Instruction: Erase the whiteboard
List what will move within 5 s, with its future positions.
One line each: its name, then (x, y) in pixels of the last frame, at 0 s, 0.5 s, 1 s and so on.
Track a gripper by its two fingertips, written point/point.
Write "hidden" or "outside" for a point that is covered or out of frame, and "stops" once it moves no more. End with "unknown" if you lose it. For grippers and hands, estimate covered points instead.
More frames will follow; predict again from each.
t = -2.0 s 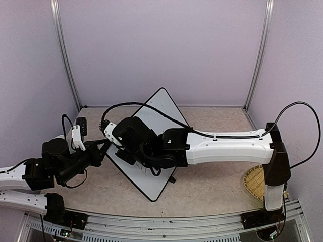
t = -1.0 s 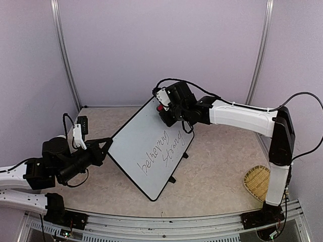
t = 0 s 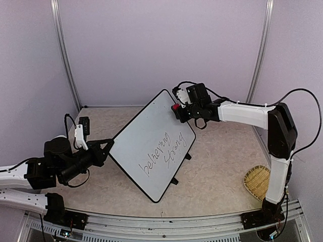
red and black eraser: (179, 110) (182, 117) (175, 99) (174, 96) (168, 98) (170, 98) (169, 104) (167, 112) (163, 115) (169, 114) (166, 120)
robot's right gripper: (175, 113)/(179, 111) (178, 120)/(182, 118) (172, 101)/(176, 100) (171, 99)/(175, 97) (163, 101)/(167, 99) (169, 98)/(173, 96) (172, 103)/(175, 101) (165, 114)/(168, 111) (159, 117)/(162, 114) (175, 114)/(179, 111) (174, 117)/(177, 114)

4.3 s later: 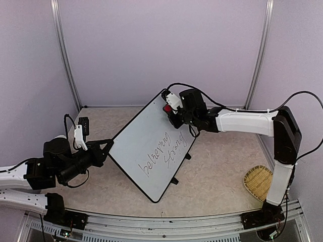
red and black eraser: (171, 112) (167, 118) (163, 123) (157, 131) (140, 150) (134, 163) hidden hidden hidden hidden hidden
robot's right gripper: (169, 113)/(172, 111) (176, 114)/(180, 112) (165, 119)/(168, 116) (156, 131)/(159, 128) (140, 149)/(143, 145) (132, 164)/(135, 160) (139, 160)/(142, 156) (147, 169)/(150, 165) (150, 176)/(154, 172) (155, 184)/(159, 179) (154, 182)/(157, 177)

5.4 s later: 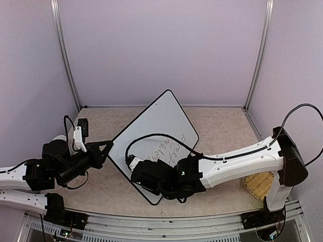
robot's right gripper: (148, 173)/(152, 168) (141, 163)/(144, 158) (157, 177)/(161, 173) (158, 179)/(161, 175) (148, 171)/(151, 166) (154, 178)/(158, 174) (162, 183)/(165, 178) (156, 172)/(160, 168) (148, 163)/(151, 158) (161, 174)/(164, 170) (162, 175)/(165, 171)

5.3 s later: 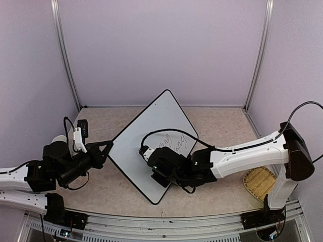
red and black eraser: hidden (148, 154) (158, 165) hidden hidden hidden (149, 164) (141, 163) (136, 173) (141, 165) (146, 158)
robot's right gripper: (156, 168)/(159, 164) (148, 154)/(152, 150) (157, 165)/(161, 162) (160, 173)/(164, 169) (156, 165)/(160, 161) (166, 176)/(169, 172) (151, 167)/(154, 162) (138, 164)/(141, 159) (133, 176)/(136, 171) (139, 167)/(142, 162) (144, 159)/(148, 155)

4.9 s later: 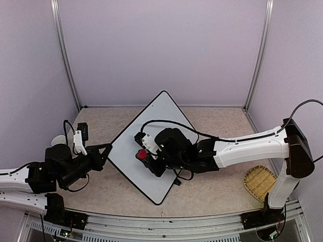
red and black eraser: (146, 158) (146, 155) (148, 149) (154, 154) (160, 160) (159, 160) (162, 170) (163, 174) (158, 167) (153, 161) (152, 164)
robot's right gripper: (144, 160)/(147, 156) (145, 157)/(148, 153) (144, 148)/(148, 144) (152, 157)/(156, 153) (160, 163)/(163, 159) (156, 162)/(159, 158) (160, 173)/(163, 169) (162, 176)/(165, 172) (157, 165)/(160, 161) (151, 160)/(154, 155) (154, 168)/(157, 163)

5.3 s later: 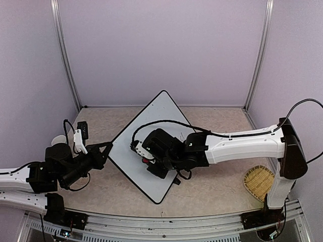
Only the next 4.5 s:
red and black eraser: (150, 163) (144, 158) (158, 158) (161, 160) (165, 163) (167, 164) (163, 155) (161, 149) (161, 147) (161, 145)
robot's right gripper: (150, 164)/(153, 159) (145, 158)/(148, 153) (158, 158)/(161, 154) (163, 163)/(166, 159) (165, 165)/(168, 160) (168, 165)/(170, 160) (161, 153)/(164, 148) (162, 155)/(165, 151) (168, 160)/(170, 156) (165, 155)/(168, 151)

